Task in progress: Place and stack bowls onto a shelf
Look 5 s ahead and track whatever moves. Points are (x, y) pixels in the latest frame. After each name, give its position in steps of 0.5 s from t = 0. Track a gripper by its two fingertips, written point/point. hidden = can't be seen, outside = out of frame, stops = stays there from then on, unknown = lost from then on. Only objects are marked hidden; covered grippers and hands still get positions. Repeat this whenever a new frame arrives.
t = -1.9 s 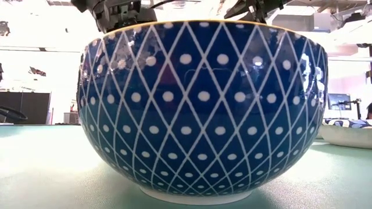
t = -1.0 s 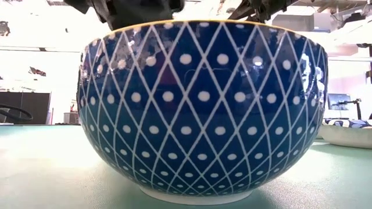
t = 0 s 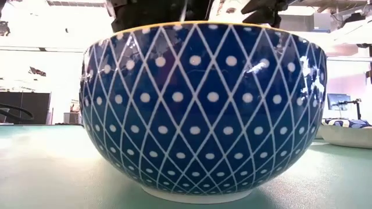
blue patterned ceramic bowl: (203, 110) (180, 83) (198, 86) (227, 38) (221, 27) (220, 29) (219, 33) (219, 50) (217, 52) stops
robot's left gripper: (182, 97)/(184, 87) (160, 120)/(159, 117) (205, 70)/(205, 69) (215, 17)/(215, 17) (210, 10)/(210, 10) (216, 7)/(217, 8) (197, 17)/(199, 18) (178, 41)/(182, 40) stops
robot's right gripper: (242, 13)/(244, 23) (258, 8)/(259, 17) (266, 17)/(268, 27) outside/(261, 12) (234, 14)/(238, 21) (233, 29)/(234, 30) (220, 36)/(221, 37) (224, 54)/(225, 55) (225, 55)/(227, 56) (221, 53)/(225, 56) (223, 44)/(229, 49)

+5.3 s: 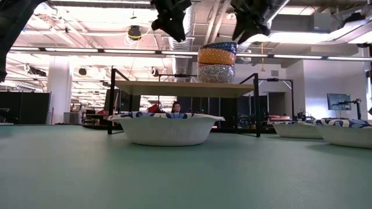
blue-rimmed paper bowl: (302, 129) (302, 129) (302, 129) (302, 129) (302, 129) (304, 129) (309, 120) (294, 127) (288, 129) (284, 129) (281, 128)
robot's left gripper: (181, 41)/(184, 40) (184, 40)/(187, 38) (201, 24)/(204, 21) (205, 33)/(207, 29) (202, 45)/(204, 42) (196, 49)/(198, 47) (193, 43)/(195, 41) (193, 43)/(196, 41) (194, 42)/(196, 40) (195, 42)/(197, 40) (196, 34)/(199, 32)
robot's right gripper: (232, 40)/(238, 45) (231, 45)/(236, 49) (259, 32)/(264, 36) (291, 89)/(299, 91) (322, 116)/(332, 115) (332, 122)/(342, 119) (333, 134)/(345, 133) (317, 115)/(328, 116) (314, 125)/(330, 128) (307, 122)/(316, 124) (306, 117)/(307, 117)

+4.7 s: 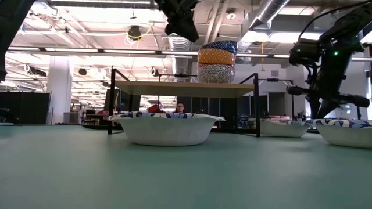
blue-rimmed paper bowl: (281, 128) (281, 128) (281, 128) (278, 110) (270, 64) (261, 25) (246, 17) (227, 13) (196, 18) (163, 63) (158, 74)
robot's left gripper: (195, 41)/(197, 39) (194, 36)/(196, 34) (192, 38)/(195, 36) (186, 42)/(188, 41) (194, 37)/(196, 35) (213, 11)/(218, 7) (218, 3)/outside (214, 11)/(215, 10) (177, 19)/(177, 19) (150, 61)/(150, 61) (142, 78)/(143, 77)
robot's right gripper: (312, 122)/(313, 122) (308, 115)/(311, 116) (303, 120)/(317, 123) (303, 121)/(303, 121) (299, 68)/(299, 68) (282, 25)/(282, 25) (262, 13)/(263, 13) (255, 5)/(256, 7) outside stops

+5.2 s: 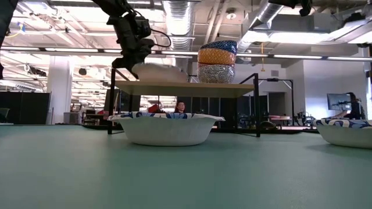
blue-rimmed paper bowl: (167, 128) (167, 128) (167, 128) (167, 128) (167, 128) (167, 128) (170, 122) (171, 94) (168, 73) (164, 60) (160, 56)
robot's left gripper: (139, 79)/(143, 76) (130, 56)/(137, 52) (141, 16)/(148, 10) (158, 5)/outside (168, 28)/(174, 20) (139, 68)/(143, 58) (111, 75)/(112, 68) (123, 75)/(129, 69) (131, 57)/(139, 50) (136, 56)/(140, 52) (141, 47)/(141, 47)
robot's right gripper: outside/(268, 0) (260, 6)/(265, 12) (240, 22)/(243, 30) (246, 36)/(249, 45) (256, 58)/(264, 68) (218, 106)/(233, 121) (218, 132)/(224, 137) (210, 88)/(210, 88) (213, 76)/(213, 77) (204, 61)/(204, 62) (202, 43)/(204, 50)

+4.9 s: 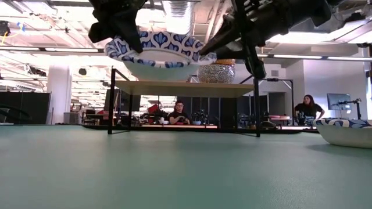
blue-rimmed paper bowl: (160, 56) (160, 54) (159, 51) (160, 55) (163, 68) (164, 73) stops
blue-rimmed paper bowl: (355, 133) (355, 133) (355, 133) (355, 133) (355, 133) (355, 133) (355, 133) (355, 133) (352, 124) (343, 125) (345, 133)
robot's left gripper: (141, 51)/(141, 51) (131, 24)/(131, 24) (132, 25)/(132, 25) (142, 56)/(143, 55) (140, 60)/(147, 54) (132, 65)/(139, 62) (141, 55)/(148, 51) (147, 14)/(149, 7) (145, 16)/(147, 9) (133, 23)/(134, 16) (125, 21)/(126, 13)
robot's right gripper: (202, 53)/(204, 58) outside/(221, 0) outside outside/(256, 4) (258, 8)/(259, 15) (253, 21)/(255, 27) (263, 43)/(266, 48) (320, 87)/(324, 91) (326, 131)/(335, 132) (301, 117)/(301, 117) (283, 87)/(286, 88)

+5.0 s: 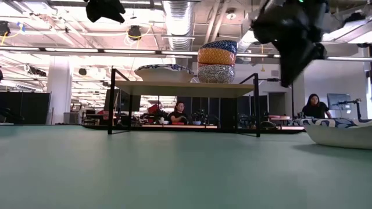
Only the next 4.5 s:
blue-rimmed paper bowl: (345, 133) (345, 133) (345, 133) (344, 133) (331, 133) (315, 132) (298, 131) (279, 131) (268, 131) (265, 132)
robot's left gripper: (125, 21)/(126, 13) (115, 24)/(115, 17) (108, 29)/(109, 23) (115, 25)/(118, 21) (121, 29)/(124, 25) (133, 23)/(135, 18) (140, 14)/(142, 7) (132, 22)/(134, 16) (132, 24)/(133, 18) (131, 33)/(133, 28)
robot's right gripper: (283, 87)/(286, 88) (303, 96)/(297, 96) (320, 111)/(316, 112) (322, 120)/(321, 121) (311, 120)/(312, 120) (308, 118)/(309, 119) (296, 111)/(296, 111) (244, 70)/(244, 70) (260, 84)/(269, 93) (264, 125)/(272, 129)

